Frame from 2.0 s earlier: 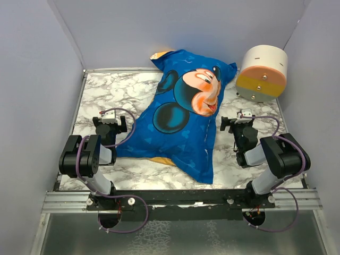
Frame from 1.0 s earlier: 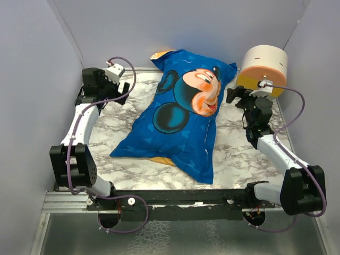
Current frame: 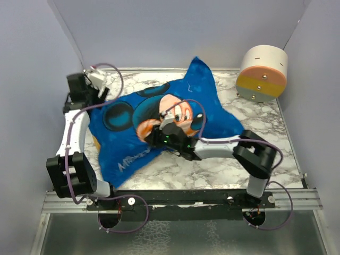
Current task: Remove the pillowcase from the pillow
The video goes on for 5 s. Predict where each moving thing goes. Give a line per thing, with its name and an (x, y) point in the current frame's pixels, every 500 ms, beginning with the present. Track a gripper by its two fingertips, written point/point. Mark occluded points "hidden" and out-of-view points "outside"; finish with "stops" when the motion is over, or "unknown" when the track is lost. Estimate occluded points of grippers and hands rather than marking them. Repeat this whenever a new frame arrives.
blue and yellow Mickey pillowcase: (159, 120) (156, 123) (154, 123) (154, 123) (155, 121) (146, 120) (153, 135) (160, 130) (161, 120) (166, 116) (167, 117)
white pillow: hidden hidden hidden hidden hidden hidden (150, 135) (156, 130) (158, 118) (161, 112) (163, 112)
robot's left gripper: (84, 92)/(101, 100) (95, 123)/(107, 138) (76, 137)/(87, 153) (80, 142)/(91, 151) (84, 137)/(85, 137) (66, 102)/(66, 103) (60, 84)/(61, 85) (88, 93)/(107, 102) (90, 96)/(108, 104) (99, 97)/(115, 101) (105, 86)/(120, 88)
robot's right gripper: (146, 139)/(151, 137) (140, 138)/(154, 135) (189, 150)/(206, 152) (202, 166)/(218, 169) (204, 157)/(205, 157) (221, 129)/(222, 129) (233, 113)/(234, 113) (217, 99)/(218, 99) (201, 85)/(219, 88) (174, 86)/(193, 85) (146, 90)/(163, 86)

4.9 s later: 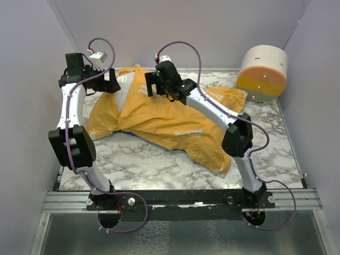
blue and yellow Mickey pillowcase: (167, 117) (167, 117) (169, 118) (169, 117) (171, 124) (161, 125) (113, 80) (140, 95) (154, 97) (152, 95) (151, 90)
white pillow: (163, 112) (163, 112) (164, 113) (164, 113) (167, 117) (158, 116) (118, 78) (141, 89) (154, 89) (152, 87) (152, 83)
robot's left gripper: (105, 85)/(120, 88) (107, 94)/(110, 95) (88, 93)/(91, 93) (104, 103)/(110, 103) (125, 90)/(128, 90) (140, 53)/(141, 53) (124, 4)/(124, 4) (155, 31)/(155, 32) (169, 35)/(169, 35) (169, 35)/(169, 35) (163, 28)/(163, 29)
robot's right gripper: (149, 90)/(166, 86) (147, 98)/(162, 94) (152, 102)/(165, 99) (143, 82)/(160, 77) (165, 107)/(178, 103) (156, 98)/(161, 97) (151, 55)/(152, 55) (172, 78)/(188, 69) (142, 77)/(160, 58) (129, 78)/(146, 56) (140, 57)/(141, 56)

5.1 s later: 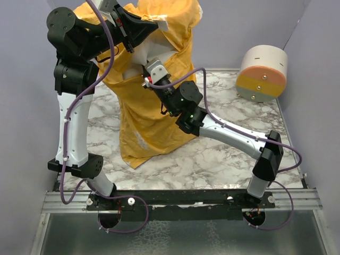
blue and yellow Mickey pillowcase: (151, 89) (164, 102) (182, 107) (190, 109) (191, 105) (193, 106) (193, 105) (192, 101) (193, 104) (182, 107) (201, 89)
white pillow: (152, 82) (167, 91) (184, 98) (189, 98) (189, 93) (188, 94) (190, 92) (191, 89) (190, 90) (181, 89) (199, 73)
robot's left gripper: (157, 22)/(157, 22) (137, 19)/(137, 19) (133, 36)/(142, 43) (114, 35)/(139, 51) (129, 41)/(149, 62) (136, 63)/(154, 72) (140, 65)/(141, 65) (127, 58)/(128, 58) (148, 44)/(153, 46) (131, 16)/(155, 27) (118, 48)/(140, 61)
robot's right gripper: (142, 59)/(143, 58) (168, 75)/(169, 74) (192, 83)/(193, 82) (193, 77)/(194, 76) (182, 70)/(183, 70) (173, 68)/(175, 68) (179, 69)/(180, 68) (209, 62)/(210, 62) (200, 67)/(200, 67) (199, 55)/(199, 55) (206, 38)/(207, 39)

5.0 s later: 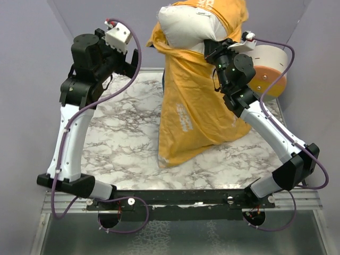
blue and yellow Mickey pillowcase: (201, 89) (202, 92) (197, 109) (189, 112) (187, 117) (188, 119) (187, 119) (187, 119) (187, 118) (189, 117) (192, 122)
white pillow: (199, 73) (200, 77) (193, 93) (185, 96) (186, 102) (188, 107) (187, 111) (187, 112) (187, 111) (188, 109) (190, 105)
robot's left gripper: (118, 47)/(140, 60) (145, 25)/(164, 33) (162, 41)/(170, 43) (162, 48)/(163, 48) (164, 59)/(164, 60) (170, 73)/(169, 74) (165, 85)/(165, 85) (161, 85)/(161, 86) (161, 85)/(161, 86) (161, 86)/(161, 87) (157, 93)/(157, 94)
robot's right gripper: (206, 38)/(207, 39) (203, 50)/(204, 50) (191, 62)/(192, 62) (201, 42)/(212, 41) (208, 36)/(217, 36) (218, 23)/(219, 23) (220, 21)/(229, 24) (219, 35)/(223, 39) (216, 32)/(217, 32) (220, 25)/(220, 25) (235, 22)/(235, 23)

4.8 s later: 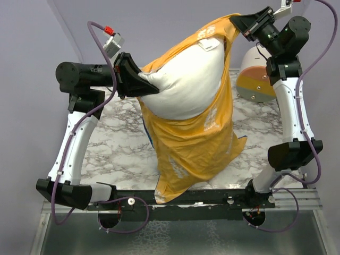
blue and yellow Mickey pillowcase: (191, 117) (192, 130) (179, 133) (172, 131) (173, 132) (173, 132) (175, 127) (177, 125) (175, 127) (179, 127) (196, 114)
white pillow: (190, 105) (189, 104) (181, 100) (179, 96) (184, 98) (186, 103) (189, 100) (190, 98) (188, 99) (199, 89) (222, 75)
robot's left gripper: (160, 89)/(160, 90) (155, 94)/(155, 95) (151, 60)/(151, 62) (163, 35)/(164, 37) (182, 49)/(182, 51) (189, 58)/(189, 59) (147, 56)/(162, 80) (136, 72)/(144, 88) (150, 94)/(150, 97) (151, 115)/(151, 115) (131, 108)/(138, 127)
robot's right gripper: (232, 18)/(232, 18) (229, 49)/(230, 49) (230, 71)/(237, 74) (222, 37)/(232, 28) (205, 59)/(208, 28) (178, 76)/(182, 54) (191, 55)/(192, 53) (191, 56)/(193, 53) (185, 57)/(187, 53) (198, 28)/(201, 25) (229, 11)/(233, 10)

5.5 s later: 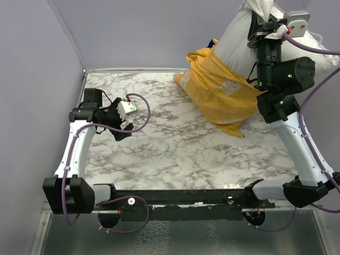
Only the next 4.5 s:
blue and yellow Mickey pillowcase: (222, 90) (206, 95) (188, 99) (186, 100) (185, 99) (182, 99) (178, 98) (165, 96) (153, 93) (132, 95)
white pillow: (255, 59) (237, 63) (222, 62) (219, 62) (218, 61) (217, 60) (216, 58) (205, 60) (195, 59) (210, 53)
robot's left gripper: (125, 117)/(132, 134) (133, 112)/(142, 127) (114, 95)/(126, 109) (129, 124)/(131, 131) (124, 110)/(134, 123) (132, 112)/(136, 123) (124, 116)/(124, 117) (100, 117)/(100, 117) (86, 117)/(86, 117) (74, 110)/(74, 111)
robot's right gripper: (256, 7)/(260, 6) (248, 4)/(252, 3) outside outside outside outside outside outside (247, 2)/(251, 2) outside

